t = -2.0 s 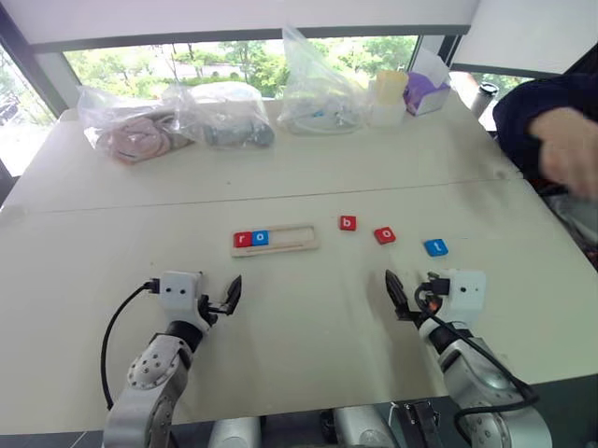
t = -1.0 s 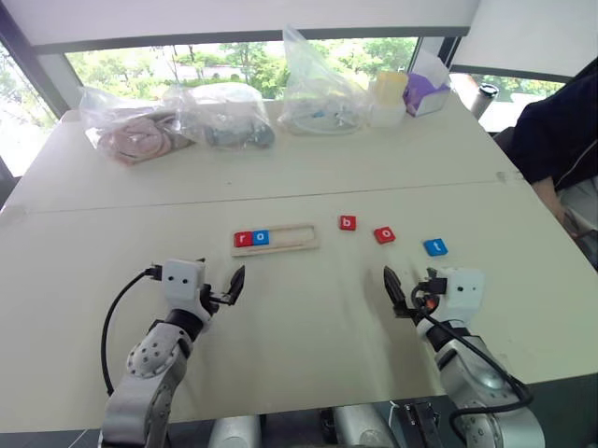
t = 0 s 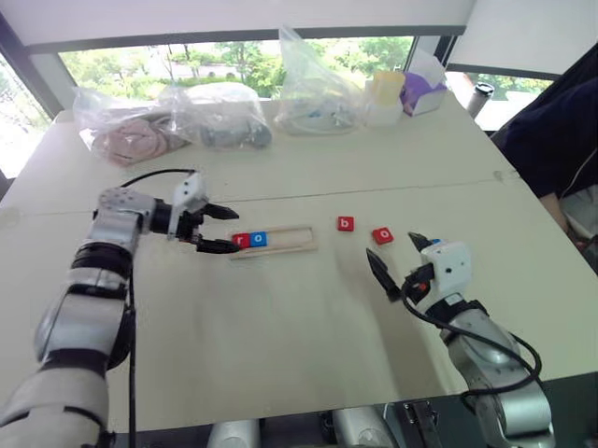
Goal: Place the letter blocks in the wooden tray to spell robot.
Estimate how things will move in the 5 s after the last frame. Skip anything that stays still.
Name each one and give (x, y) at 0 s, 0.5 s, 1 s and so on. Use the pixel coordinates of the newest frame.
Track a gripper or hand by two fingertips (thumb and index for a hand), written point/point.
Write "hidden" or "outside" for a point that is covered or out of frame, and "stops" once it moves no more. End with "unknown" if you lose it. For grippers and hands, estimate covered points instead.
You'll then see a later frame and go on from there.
wooden tray: (273, 242) (273, 240) (273, 241) (273, 242) (276, 247) (282, 263) (296, 287) (311, 288) (313, 295) (312, 299) (304, 299)
red letter r block: (241, 241) (241, 239) (241, 240) (242, 241) (243, 245) (249, 256) (261, 281) (276, 287) (278, 292) (278, 295) (269, 297)
blue letter o block: (258, 239) (258, 238) (258, 238) (258, 240) (261, 245) (267, 258) (280, 281) (295, 286) (298, 291) (297, 295) (288, 296)
left gripper: (241, 248)/(239, 217) (247, 255)/(246, 223) (244, 259)/(240, 227) (244, 260)/(240, 229) (245, 263)/(243, 234) (249, 275)/(250, 245) (262, 301)/(261, 268) (278, 309)/(273, 274) (280, 314)/(276, 279) (274, 320)/(270, 278) (241, 324)/(237, 283)
right gripper: (366, 247)/(408, 232) (370, 253)/(415, 239) (367, 250)/(411, 235) (369, 250)/(413, 235) (370, 250)/(415, 234) (358, 245)/(402, 229) (356, 245)/(400, 229) (355, 246)/(398, 231) (353, 246)/(396, 230) (352, 246)/(394, 229) (347, 241)/(388, 223)
human hand: (566, 227)/(570, 238) outside outside outside outside outside outside outside outside outside (586, 254)/(587, 273)

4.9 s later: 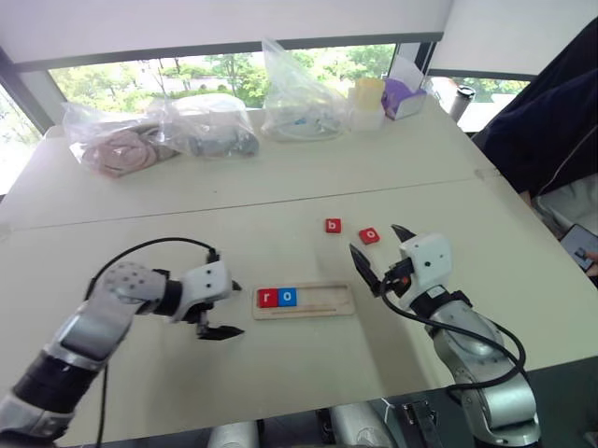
red letter b block: (333, 226) (340, 224) (339, 224) (338, 224) (372, 231) (396, 276) (398, 288) (397, 289) (395, 289) (394, 289) (389, 289)
red letter o block: (369, 236) (377, 233) (379, 232) (380, 231) hidden (379, 231) stops
left gripper: (245, 331)/(242, 289) (225, 297)/(218, 258) (245, 294)/(234, 253) (261, 292)/(249, 250) (272, 299)/(264, 256) (278, 298)/(275, 255) (274, 299)/(272, 256) (267, 302)/(265, 255) (264, 304)/(261, 257) (269, 304)/(264, 257) (269, 301)/(263, 254)
right gripper: (349, 243)/(392, 225) (337, 232)/(376, 216) (328, 229)/(365, 217) (323, 228)/(352, 220) (363, 236)/(383, 230) (386, 281)/(407, 274) (393, 302)/(409, 284) (401, 317)/(408, 283) (405, 320)/(404, 276) (391, 311)/(391, 269) (387, 301)/(382, 279)

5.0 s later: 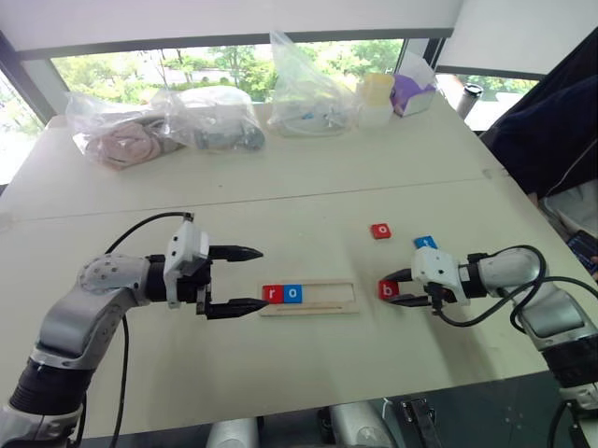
red letter b block: (389, 289) (336, 289) (317, 291) (316, 292) (316, 289) (314, 289) (312, 292) stops
red letter o block: (380, 231) (385, 232) (386, 232) (385, 232) hidden (385, 231) (385, 231) (386, 232) (383, 232) (381, 229) (382, 264)
left gripper: (269, 301)/(263, 254) (264, 315)/(261, 266) (263, 322)/(261, 271) (265, 319)/(263, 268) (268, 316)/(264, 266) (269, 314)/(265, 264) (271, 314)/(267, 262) (272, 314)/(268, 262) (274, 312)/(271, 262) (275, 312)/(271, 261) (277, 316)/(274, 266)
right gripper: (387, 301)/(382, 279) (333, 300)/(330, 278) (313, 302)/(311, 280) (311, 298)/(310, 273) (308, 270)/(316, 231) (310, 273)/(320, 234) (310, 278)/(318, 237) (339, 228)/(365, 198) (362, 230)/(393, 211) (371, 233)/(393, 223) (372, 270)/(394, 258)

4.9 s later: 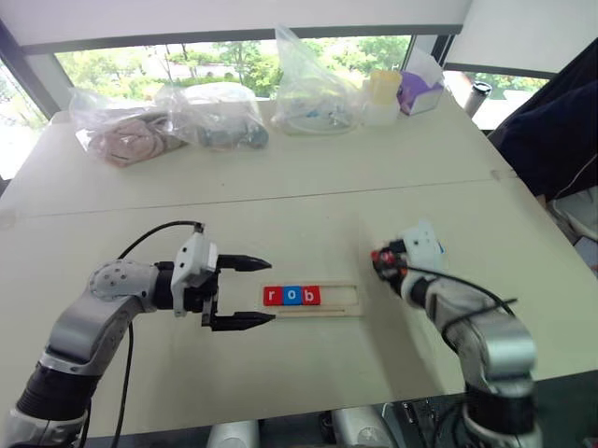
red letter o block: (381, 257) (386, 295) (387, 296) (389, 293) (361, 286) (337, 287) (333, 294) (332, 293) (336, 295) stops
right gripper: (373, 262)/(392, 252) (367, 301)/(399, 282) (378, 318)/(390, 275) (386, 307)/(388, 279) (359, 298)/(358, 275) (334, 299)/(334, 276) (330, 305)/(331, 282) (329, 305)/(330, 282) (331, 309)/(330, 272) (345, 303)/(347, 260) (353, 298)/(358, 257)
human hand: outside outside outside outside outside (575, 245)/(586, 261) (576, 247)/(586, 262) (579, 250)/(588, 264) (581, 254)/(590, 267) stops

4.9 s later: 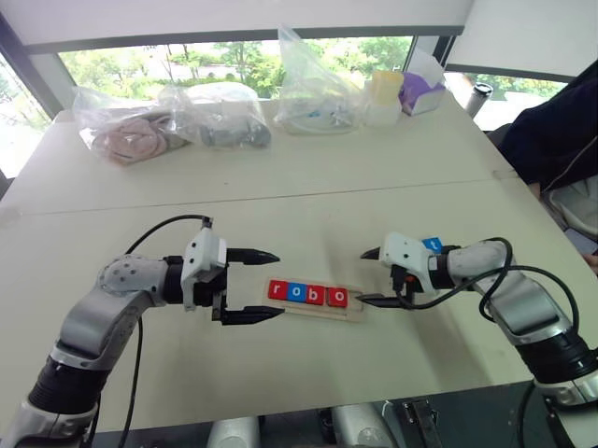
blue letter t block: (433, 246) (433, 246) (433, 246) (433, 246) (433, 246) (432, 249) (409, 294) (404, 306) (403, 305) (403, 304) (368, 291)
right gripper: (355, 298)/(360, 257) (344, 298)/(349, 257) (351, 288)/(361, 252) (385, 264)/(409, 239) (414, 245)/(447, 230) (417, 247)/(444, 240) (396, 293)/(420, 287) (386, 307)/(409, 281) (392, 313)/(405, 283) (401, 318)/(402, 291) (366, 303)/(369, 281)

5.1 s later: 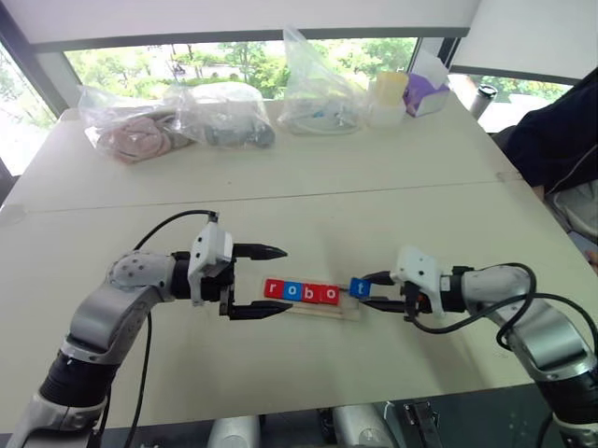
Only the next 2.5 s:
blue letter t block: (360, 288) (352, 294) (348, 297) (348, 298) (345, 296) (343, 294)
right gripper: (359, 301)/(362, 278) (353, 307)/(354, 283) (350, 312)/(350, 275) (357, 304)/(363, 262) (358, 295)/(367, 256) (363, 297)/(371, 258)

